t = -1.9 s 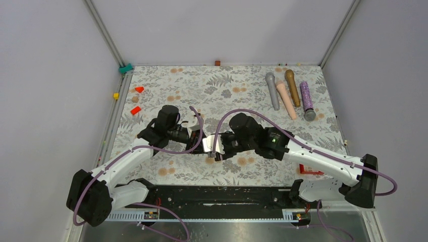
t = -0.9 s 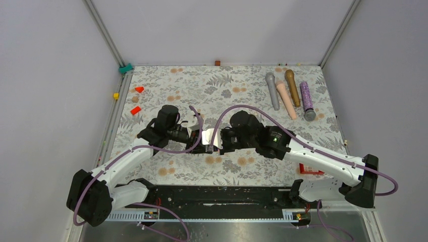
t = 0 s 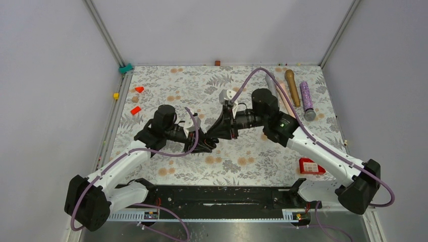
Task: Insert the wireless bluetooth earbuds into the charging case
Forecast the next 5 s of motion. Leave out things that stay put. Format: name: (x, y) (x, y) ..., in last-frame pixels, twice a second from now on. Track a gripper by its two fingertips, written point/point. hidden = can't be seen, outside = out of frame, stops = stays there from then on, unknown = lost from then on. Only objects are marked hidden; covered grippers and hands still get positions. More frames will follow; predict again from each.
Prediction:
black charging case: (212, 141) (215, 124) (214, 120) (213, 121) (212, 122) (211, 123) (211, 124) (211, 125) (212, 127) (212, 130) (213, 134)
black earbud: hidden (208, 113) (216, 111) (213, 114) (210, 118) (208, 120) (208, 121) (207, 122) hidden hidden hidden
robot's left gripper: (213, 146)/(212, 150) (216, 129)/(216, 134) (218, 124)/(219, 128) (218, 123)/(219, 128) (218, 124)/(219, 128) (218, 124)/(218, 129) (218, 125)/(218, 130) (218, 127)/(218, 131) (218, 131)/(217, 136) (217, 134)/(216, 139) (217, 135)/(216, 140)
robot's right gripper: (207, 135)/(207, 132) (210, 112)/(210, 110) (219, 110)/(218, 108) (216, 115)/(216, 113) (212, 119)/(211, 117) (210, 120)/(210, 118) (209, 123)/(209, 120) (210, 122)/(210, 117) (215, 120)/(215, 113) (217, 117)/(218, 111) (217, 131)/(217, 123)

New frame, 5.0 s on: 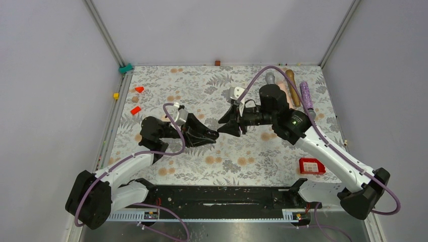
black charging case: (213, 134) (213, 131) (211, 129) (210, 127) stops
robot's left gripper: (217, 135)/(216, 140) (216, 132)/(216, 137) (211, 131)/(211, 136) (209, 130)/(210, 133) (204, 127)/(207, 130) (197, 123)/(205, 129) (180, 107)/(191, 116) (161, 110)/(175, 116) (162, 118)/(176, 123) (164, 126)/(178, 129) (164, 122)/(178, 125)
robot's right gripper: (217, 130)/(218, 122) (231, 122)/(242, 101) (243, 128)/(256, 109) (248, 124)/(262, 107) (249, 122)/(265, 106) stops

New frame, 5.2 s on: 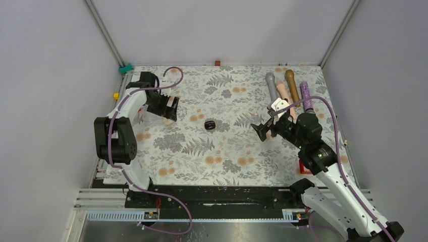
pink charging case: (167, 119) (167, 119) hidden hidden hidden hidden hidden hidden (211, 124) (224, 137) (235, 158)
robot's left gripper: (162, 115)/(176, 120) (163, 119)/(177, 123) (165, 123)/(179, 127) (171, 124)/(184, 129) (167, 119)/(181, 124) (165, 119)/(180, 124) (168, 120)/(177, 123) (182, 118)/(189, 123) (210, 121)/(213, 130) (216, 130)/(218, 140) (215, 129)/(218, 143)
robot's right gripper: (252, 123)/(267, 107) (252, 123)/(267, 108) (251, 124)/(267, 108) (251, 124)/(266, 108) (251, 124)/(266, 108) (251, 125)/(265, 109) (250, 126)/(265, 109) (244, 125)/(257, 111) (229, 115)/(239, 110) (221, 124)/(227, 123) (226, 139)/(232, 128)

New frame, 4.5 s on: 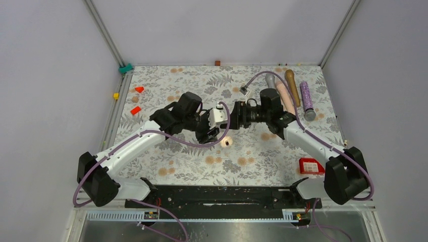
pink charging case: (227, 142) (235, 160) (242, 170) (244, 168) hidden hidden (247, 160) (245, 160) (244, 159) hidden hidden
robot's left gripper: (216, 130)/(218, 140) (215, 128)/(218, 144) (199, 115)/(206, 133) (200, 116)/(207, 134) (201, 117)/(207, 135) (201, 118)/(208, 135) (202, 118)/(208, 136) (202, 118)/(208, 136) (201, 117)/(207, 135) (200, 110)/(209, 126) (224, 109)/(232, 122)
robot's right gripper: (220, 126)/(226, 125) (229, 142)/(234, 128) (247, 166)/(245, 149) (251, 176)/(245, 161) (249, 167)/(245, 153) (252, 160)/(249, 144) (251, 160)/(249, 149) (250, 164)/(249, 154) (249, 164)/(248, 156) (243, 143)/(244, 134) (238, 121)/(242, 111)

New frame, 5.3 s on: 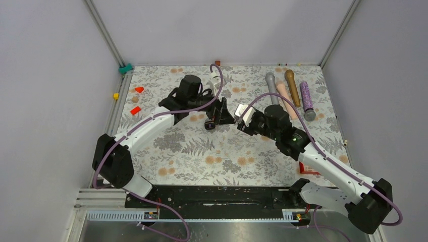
pink charging case: hidden hidden hidden (233, 122) (232, 128) (233, 136) (234, 136) (232, 127) stops
robot's left gripper: (228, 112)/(236, 121) (234, 117)/(239, 122) (237, 121)/(239, 123) (232, 123)/(233, 127) (231, 129)/(231, 134) (232, 137)/(232, 142) (232, 129)/(232, 143) (229, 120)/(230, 134) (231, 124)/(232, 133) (231, 127)/(232, 134) (232, 129)/(232, 132)
robot's right gripper: (238, 122)/(243, 113) (235, 124)/(239, 114) (235, 125)/(240, 115) (236, 130)/(243, 111) (234, 141)/(235, 128) (234, 141)/(234, 137) (235, 143)/(235, 138) (235, 130)/(236, 125) (232, 128)/(234, 123) (232, 130)/(234, 125) (233, 131)/(234, 126)

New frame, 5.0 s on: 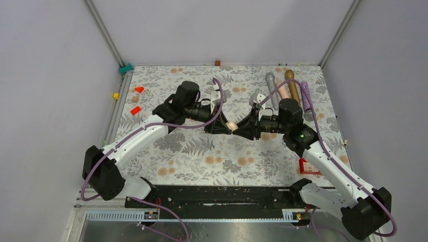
pink charging case: (231, 126) (232, 129) (232, 131) (229, 125) (216, 119) (215, 123) stops
robot's left gripper: (232, 129)/(232, 132) (231, 132)/(231, 135) (230, 134)/(230, 138) (227, 128)/(227, 132) (214, 121)/(214, 125) (212, 125)/(213, 129) stops
robot's right gripper: (233, 131)/(234, 126) (236, 131)/(238, 123) (240, 125)/(246, 113) (248, 108)/(258, 99) (262, 101)/(271, 99) (256, 113)/(263, 114) (253, 115)/(259, 116) (253, 113)/(258, 114) stops

